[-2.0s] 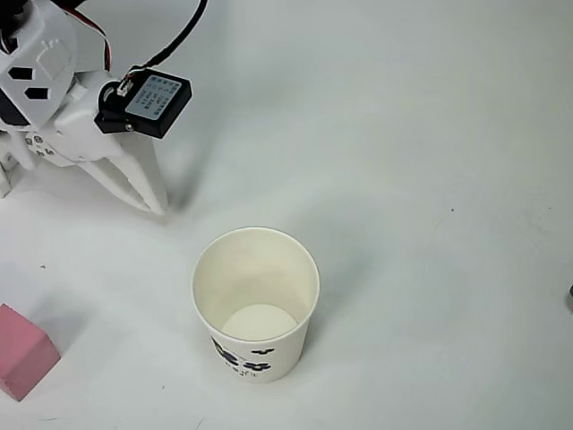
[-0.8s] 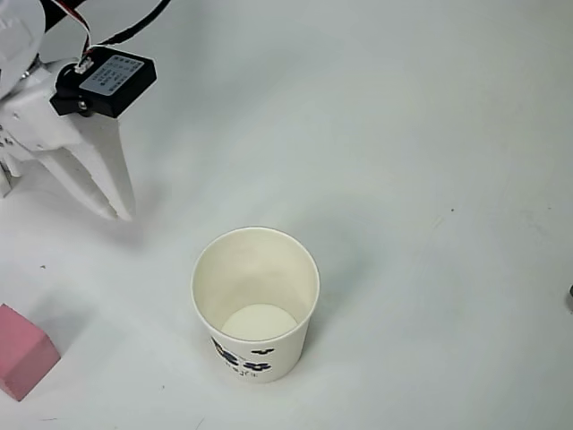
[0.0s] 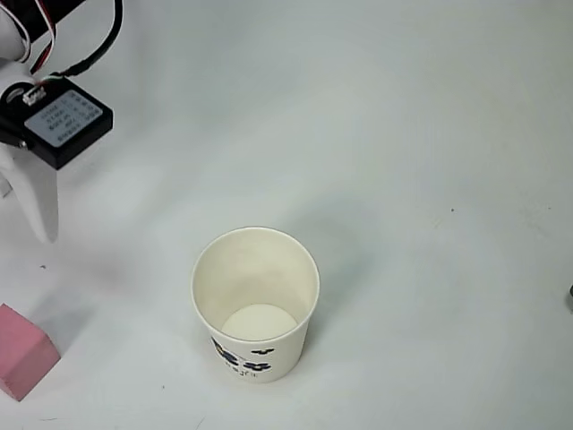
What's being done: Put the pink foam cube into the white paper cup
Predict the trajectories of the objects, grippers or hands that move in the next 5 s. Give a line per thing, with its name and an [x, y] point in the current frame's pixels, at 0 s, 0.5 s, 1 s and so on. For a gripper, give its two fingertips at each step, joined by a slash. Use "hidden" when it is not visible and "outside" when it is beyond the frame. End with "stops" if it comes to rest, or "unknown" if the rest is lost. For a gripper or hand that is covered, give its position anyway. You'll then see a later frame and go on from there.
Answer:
pink foam cube: [18, 351] [18, 351] [18, 351] [18, 351] [18, 351] [18, 351] [18, 351] [26, 346] [35, 296] [77, 271] [154, 259]
gripper: [52, 237]/[8, 208] [48, 265]/outside [47, 294]/outside [36, 321]/outside [49, 346]/outside [58, 361]/outside [59, 374]/outside [58, 364]/[27, 341] [68, 307]/[33, 285] [115, 280]/[75, 265] [207, 267]/[163, 258]

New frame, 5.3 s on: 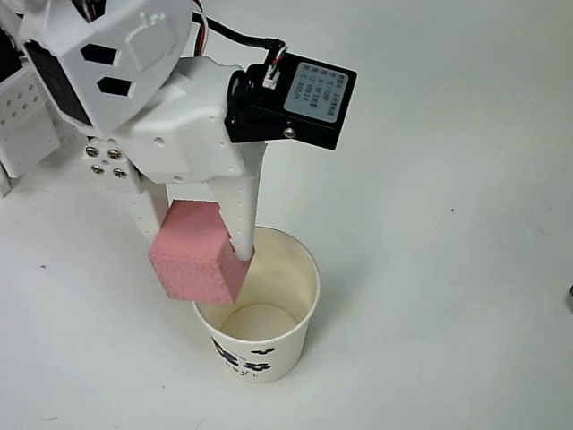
pink foam cube: [201, 253] [246, 252] [260, 311] stops
gripper: [248, 258]/[202, 252] [284, 255]/[239, 249] [283, 257]/[192, 256] [265, 216]/[219, 211] [203, 124]/[203, 124] [193, 140]/[193, 140] [187, 175]/[187, 175] [176, 179]/[176, 179] [196, 184]/[196, 184] [187, 190]/[187, 190] [169, 207]/[169, 207]

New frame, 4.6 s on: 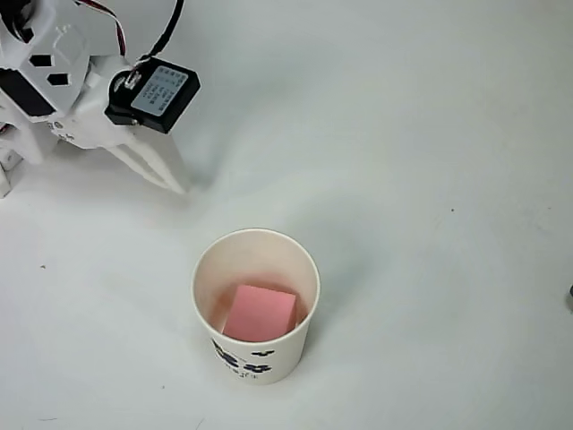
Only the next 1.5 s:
gripper: [180, 192]/[180, 192] [168, 208]/[168, 208] [152, 220]/[152, 220] [147, 224]/[147, 224]

